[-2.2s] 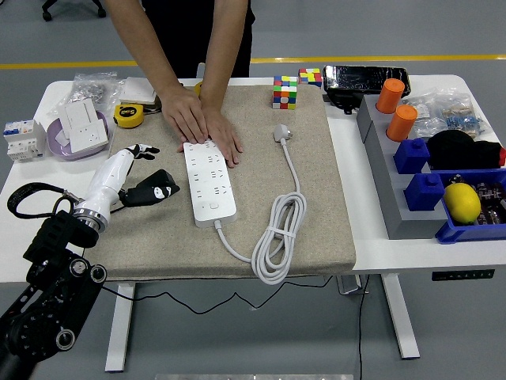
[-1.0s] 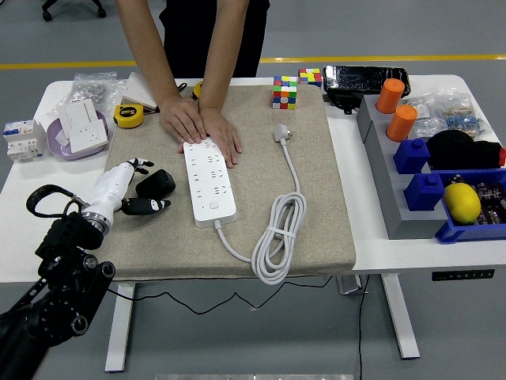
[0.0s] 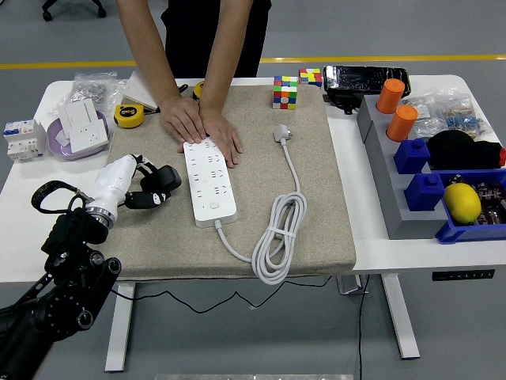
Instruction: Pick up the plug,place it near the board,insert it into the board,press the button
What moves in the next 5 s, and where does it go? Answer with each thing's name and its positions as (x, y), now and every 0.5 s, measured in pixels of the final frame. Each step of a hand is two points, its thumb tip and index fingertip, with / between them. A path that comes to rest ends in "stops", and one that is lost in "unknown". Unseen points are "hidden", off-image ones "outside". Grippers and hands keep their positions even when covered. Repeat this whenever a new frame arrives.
black power adapter plug: (161, 181) (188, 172) (194, 178) (190, 176) (183, 174) (180, 175) stops
white and black robot hand: (168, 196)/(157, 171) (194, 186)/(185, 160) (199, 191)/(193, 164) (195, 189)/(188, 162) (186, 187)/(181, 161) (183, 187)/(179, 161) (184, 187)/(180, 161) (184, 188)/(181, 162) (182, 190)/(181, 163) (181, 192)/(182, 159) (179, 196)/(183, 153)

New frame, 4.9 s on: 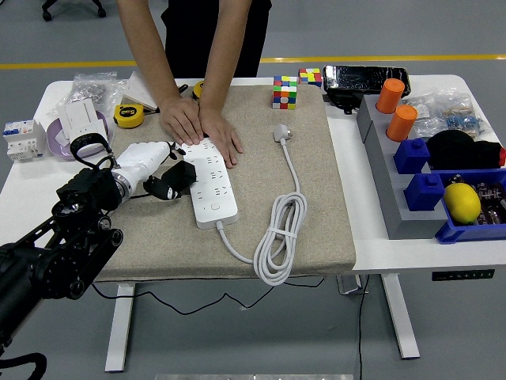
white and black robot hand: (180, 195)/(185, 153) (186, 176)/(169, 135) (192, 169)/(167, 139) (199, 179)/(179, 158) (213, 184)/(192, 163) (230, 188)/(207, 161) (238, 186)/(215, 157) (225, 188)/(202, 160) (221, 193)/(196, 164) (228, 193)/(202, 165) (231, 183)/(206, 157)

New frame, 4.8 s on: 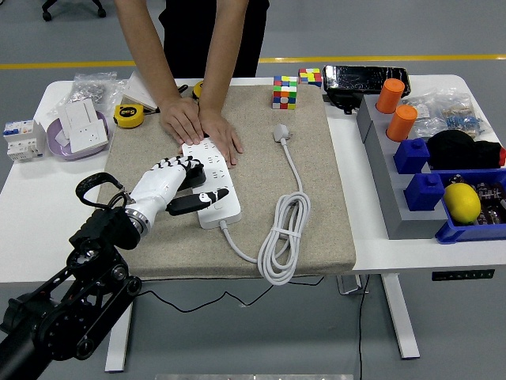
white and black robot hand: (229, 191)/(203, 166) (235, 172)/(211, 144) (224, 212)/(218, 185) (216, 225)/(222, 201) (212, 224)/(222, 200) (209, 227)/(220, 204) (207, 222)/(217, 200) (216, 172)/(222, 163) (219, 153)/(207, 130) (225, 165)/(213, 128) (223, 190)/(225, 160)

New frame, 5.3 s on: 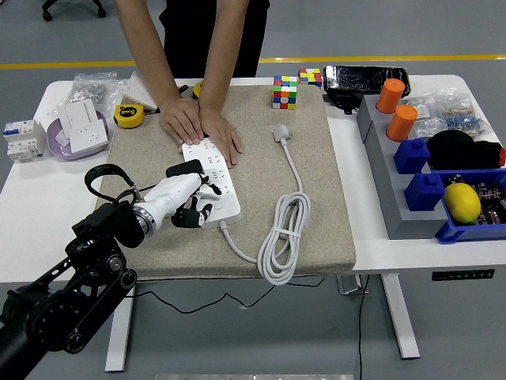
white and black robot hand: (210, 206)/(221, 193) (213, 216)/(224, 206) (210, 214)/(221, 203) (209, 216)/(220, 204) (209, 213)/(220, 201) (205, 190)/(214, 175) (203, 176)/(202, 152) (209, 182)/(194, 149) (210, 182)/(192, 145) (213, 177)/(204, 137) (203, 186)/(189, 148)
human hand on the left: (198, 120)/(203, 139) (198, 120)/(203, 139) (198, 120)/(203, 139) (198, 120)/(204, 139) (198, 120)/(204, 139) (198, 120)/(203, 139) (198, 120)/(203, 139) (198, 120)/(202, 139) (189, 122)/(189, 137) (190, 129)/(183, 152) (199, 120)/(202, 139)

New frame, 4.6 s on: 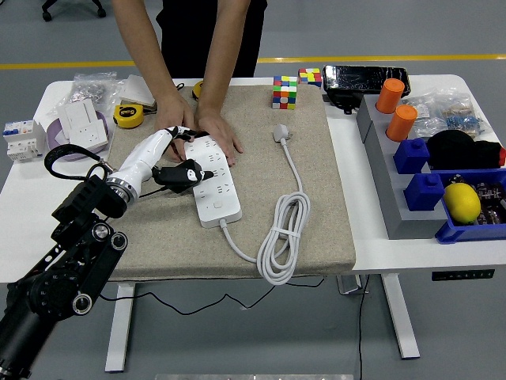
black power adapter plug: (185, 176) (185, 176) (185, 176) (185, 176) (186, 175) (187, 175) (187, 175) (186, 175) (186, 175) (187, 172) (187, 164)
white and black robot hand: (213, 174)/(207, 134) (200, 189)/(184, 151) (191, 187)/(182, 160) (190, 186)/(182, 162) (191, 185)/(182, 162) (194, 184)/(184, 156) (195, 186)/(184, 152) (193, 188)/(183, 158) (191, 188)/(182, 164) (192, 183)/(183, 161) (190, 175)/(180, 153)
human hand on the left: (193, 131)/(184, 158) (200, 117)/(206, 134) (199, 120)/(204, 138) stops

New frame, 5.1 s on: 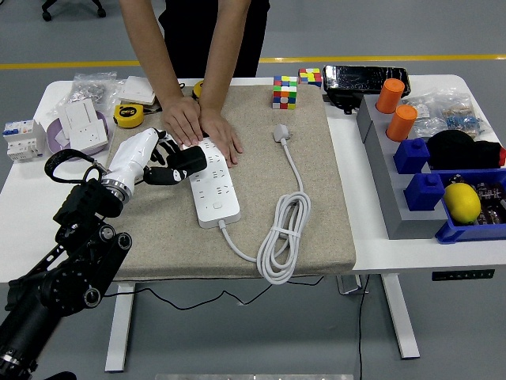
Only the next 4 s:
black power adapter plug: (187, 161) (160, 161) (156, 177) (156, 189) stops
white and black robot hand: (190, 173)/(179, 151) (163, 172)/(151, 151) (160, 186)/(149, 167) (167, 180)/(151, 148) (151, 117)/(135, 103) (115, 124)/(121, 105) (104, 127)/(117, 110) (113, 129)/(121, 114) (118, 132)/(123, 116)
human hand on the left: (198, 120)/(202, 139) (198, 120)/(202, 139) (198, 120)/(202, 139) (198, 120)/(202, 139) (198, 120)/(202, 139) (198, 120)/(202, 139) (199, 98)/(201, 112) outside outside
human hand on the right: (181, 151)/(231, 166) (181, 152)/(231, 166) (181, 152)/(231, 166) (181, 152)/(231, 166) (181, 152)/(231, 166) (181, 151)/(231, 166) (179, 148)/(236, 163) (232, 76)/(260, 86) outside

